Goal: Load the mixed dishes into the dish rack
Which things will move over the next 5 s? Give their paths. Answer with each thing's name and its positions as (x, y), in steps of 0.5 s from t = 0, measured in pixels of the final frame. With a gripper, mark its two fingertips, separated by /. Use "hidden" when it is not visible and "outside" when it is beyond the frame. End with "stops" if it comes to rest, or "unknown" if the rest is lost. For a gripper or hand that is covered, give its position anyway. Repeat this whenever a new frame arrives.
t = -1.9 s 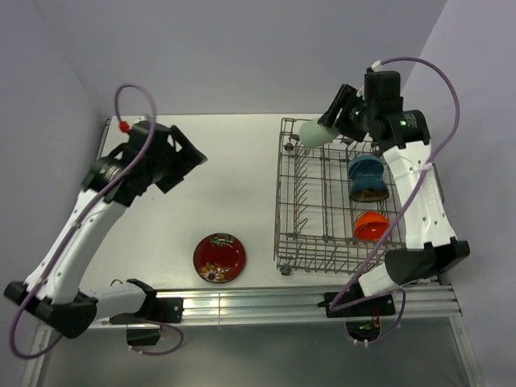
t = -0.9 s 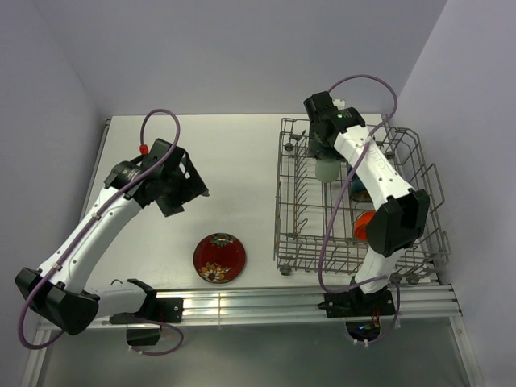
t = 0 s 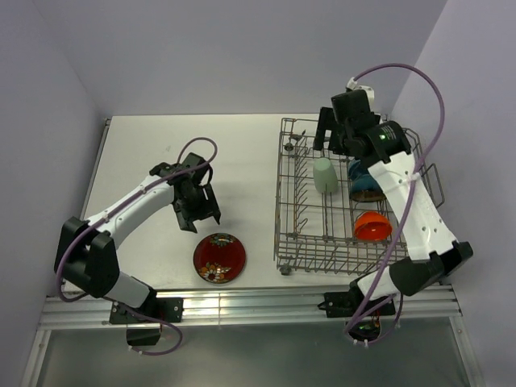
red floral plate: (219, 258) (219, 258) (225, 257) (240, 255) (239, 241) (216, 215) (204, 172) (221, 151) (255, 154) (287, 165) (308, 179)
robot's left gripper: (197, 231)/(218, 222) (206, 232)/(228, 225) (196, 256)/(214, 246) (217, 255)/(225, 250) (227, 248)/(227, 248) (191, 211)/(191, 211) (181, 180)/(181, 180) (195, 151)/(195, 151) (244, 155)/(244, 155) (265, 154)/(265, 154) (292, 169)/(292, 169)
robot's right gripper: (322, 143)/(355, 148) (319, 167)/(350, 170) (319, 170)/(351, 173) (320, 172)/(351, 176) (322, 175)/(353, 178) (318, 174)/(349, 178) (317, 175)/(347, 179) (327, 151)/(358, 159) (340, 145)/(371, 155) (380, 144)/(409, 159) (380, 145)/(408, 161)

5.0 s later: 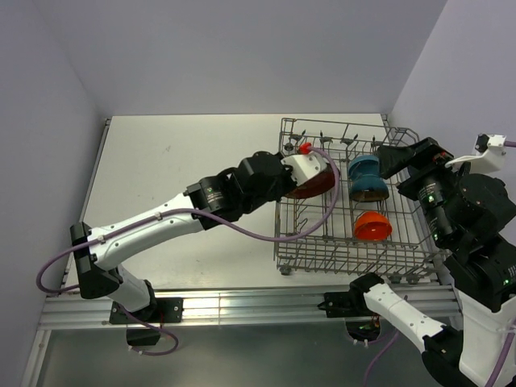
red floral plate: (310, 180) hidden (314, 214) stops
robot's left gripper: (293, 170)/(293, 170) (307, 193)/(307, 193) (307, 202)/(307, 202) (307, 205)/(307, 205) (305, 193)/(312, 210) (296, 167)/(310, 184) (220, 123)/(246, 126) (191, 175)/(210, 175) (198, 198)/(207, 205) (207, 223)/(205, 236) (213, 230)/(209, 240)
robot's right gripper: (380, 145)/(408, 161) (383, 145)/(410, 162) (388, 148)/(416, 165) (387, 150)/(416, 166) (385, 151)/(414, 167) (377, 154)/(407, 169) (346, 170)/(376, 181) (318, 204)/(339, 202) (301, 222)/(314, 204) (302, 227)/(314, 204) (306, 220)/(318, 200)

